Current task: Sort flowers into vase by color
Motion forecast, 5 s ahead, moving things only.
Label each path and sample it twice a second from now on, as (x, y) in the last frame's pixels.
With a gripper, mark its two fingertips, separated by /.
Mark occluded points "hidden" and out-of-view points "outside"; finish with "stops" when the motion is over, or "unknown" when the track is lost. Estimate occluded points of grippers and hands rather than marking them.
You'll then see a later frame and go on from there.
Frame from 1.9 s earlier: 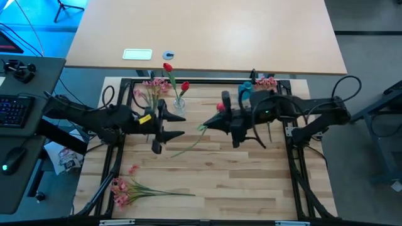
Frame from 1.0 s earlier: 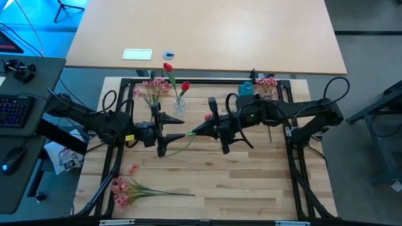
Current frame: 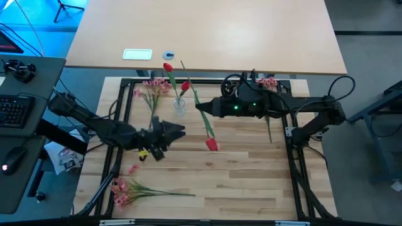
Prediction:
red tulip: (202, 114) (197, 118) (193, 122) (190, 124) (189, 123) (189, 122) (177, 109) (163, 93) (160, 82) (169, 81) (173, 84)
robot's left gripper: (185, 128)/(186, 133) (191, 132)/(192, 135) (192, 132)/(193, 136) (194, 128)/(194, 130) (194, 124)/(195, 126) (195, 125)/(195, 125) (189, 116)/(189, 116) (168, 100)/(168, 100) (168, 79)/(168, 79) (173, 77)/(173, 77) (176, 77)/(176, 78)
robot's right gripper: (196, 105)/(196, 105) (184, 116)/(184, 116) (183, 115)/(183, 115) (184, 116)/(184, 116) (184, 116)/(184, 116) (182, 112)/(184, 113) (198, 83)/(200, 86) (216, 78)/(220, 78) (217, 81)/(222, 81) stops

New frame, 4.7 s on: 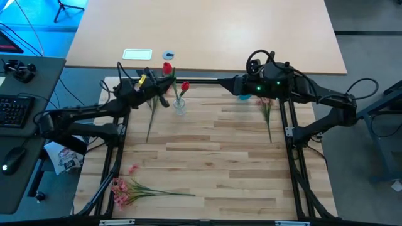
red tulip: (171, 80) (174, 87) (175, 92) (179, 96) (187, 98) stops
pink flower bunch: (267, 100) (267, 100) (267, 100) (267, 100) (267, 100) (267, 100) (267, 100) (267, 100) (265, 100) (265, 97) (280, 55)
robot's left gripper: (175, 77)/(175, 77) (177, 80)/(178, 81) (171, 81)/(175, 87) (158, 83)/(162, 90) (154, 86)/(157, 94) (160, 93)/(163, 100) (162, 93)/(163, 100) (168, 101)/(169, 108) stops
robot's right gripper: (217, 81)/(223, 80) (217, 81)/(224, 81) (217, 82)/(224, 81) (218, 85)/(224, 82) (234, 96)/(241, 91) (256, 125)/(267, 121) (262, 114)/(273, 114) (261, 114)/(272, 112) (263, 116)/(267, 115) (270, 116)/(270, 116) (264, 76)/(264, 76)

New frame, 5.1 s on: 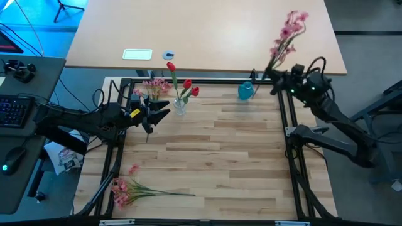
pink flower bunch: (284, 45) (271, 46) (258, 47) (251, 49) (251, 55) (246, 63) (244, 67) (242, 67) stops
robot's left gripper: (170, 103)/(170, 110) (170, 105)/(170, 111) (169, 103)/(170, 109) (169, 103)/(170, 110) (169, 103)/(170, 110) (169, 104)/(170, 111) (169, 105)/(171, 112) (164, 107)/(169, 112) (148, 115)/(155, 119) (150, 114)/(157, 117) (149, 111)/(156, 113)
robot's right gripper: (265, 69)/(265, 69) (255, 60)/(255, 60) (247, 63)/(247, 63) (249, 65)/(249, 65) (250, 71)/(250, 71) (243, 74)/(250, 70) (249, 77)/(258, 72) (258, 83)/(261, 79) (265, 94)/(259, 88) (265, 99)/(258, 92) (260, 100)/(254, 94)

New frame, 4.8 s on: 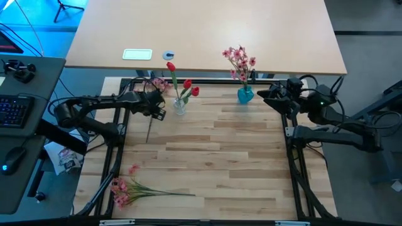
pink flower bunch: (153, 100) (153, 100) (154, 100) (151, 91) (139, 69) (139, 62) (153, 90) (173, 117) (196, 124) (204, 121) (209, 120)
robot's left gripper: (149, 111)/(156, 114) (147, 114)/(154, 117) (150, 116)/(154, 116) (152, 113)/(152, 113) (147, 94)/(147, 94) (146, 85)/(146, 85) (157, 131)/(157, 131) (175, 152)/(175, 152) (199, 158)/(199, 158) (203, 158)/(203, 158) (207, 152)/(207, 152)
robot's right gripper: (263, 100)/(257, 93) (258, 100)/(253, 94) (258, 100)/(253, 94) (263, 98)/(256, 92) (257, 101)/(251, 94) (248, 101)/(244, 94) (238, 109)/(232, 103) (227, 142)/(221, 134) (221, 160)/(215, 147) (205, 159)/(201, 144) (201, 150)/(200, 140)

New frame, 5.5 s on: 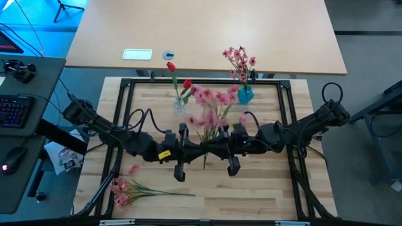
pink flower bunch: (212, 117) (228, 115) (246, 110) (262, 102) (268, 86) (275, 70) (274, 63) (268, 62) (261, 60) (252, 71) (253, 72)
robot's left gripper: (210, 149)/(210, 149) (200, 140)/(200, 147) (179, 135)/(180, 145) (180, 137)/(181, 145) (181, 130)/(182, 138) (180, 129)/(181, 137) (179, 126)/(181, 134) (179, 125)/(181, 133) (179, 128)/(180, 136) (178, 130)/(180, 138) (178, 132)/(179, 141)
robot's right gripper: (201, 145)/(201, 145) (205, 143)/(205, 142) (232, 126)/(232, 126) (250, 112)/(250, 112) (263, 80)/(263, 80) (260, 72)/(260, 72) (257, 69)/(257, 69) (252, 68)/(252, 68) (249, 70)/(251, 69) (244, 77)/(252, 72) (254, 84)/(263, 79)

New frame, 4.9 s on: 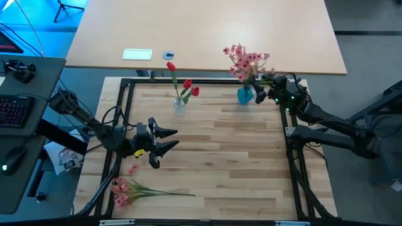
pink flower bunch: (138, 190) (138, 190) (138, 190) (138, 190) (138, 190) (138, 190) (138, 190) (139, 190) (139, 188) (161, 173) (183, 168)
robot's left gripper: (178, 132)/(179, 141) (178, 132)/(179, 141) (178, 133)/(179, 141) (178, 142)/(178, 151) (178, 144)/(178, 153) (158, 184)/(156, 193) (156, 190)/(155, 198) (154, 190)/(152, 197) (157, 189)/(157, 189) (173, 168)/(173, 168) (191, 152)/(191, 152)
robot's right gripper: (251, 81)/(261, 76) (266, 85)/(275, 79) (280, 88)/(283, 80) (262, 120)/(256, 118) (235, 154)/(229, 147) (228, 174)/(218, 163) (225, 168)/(218, 155) (225, 168)/(219, 155) (225, 168)/(219, 155) (244, 159)/(229, 146) (224, 143)/(221, 123)

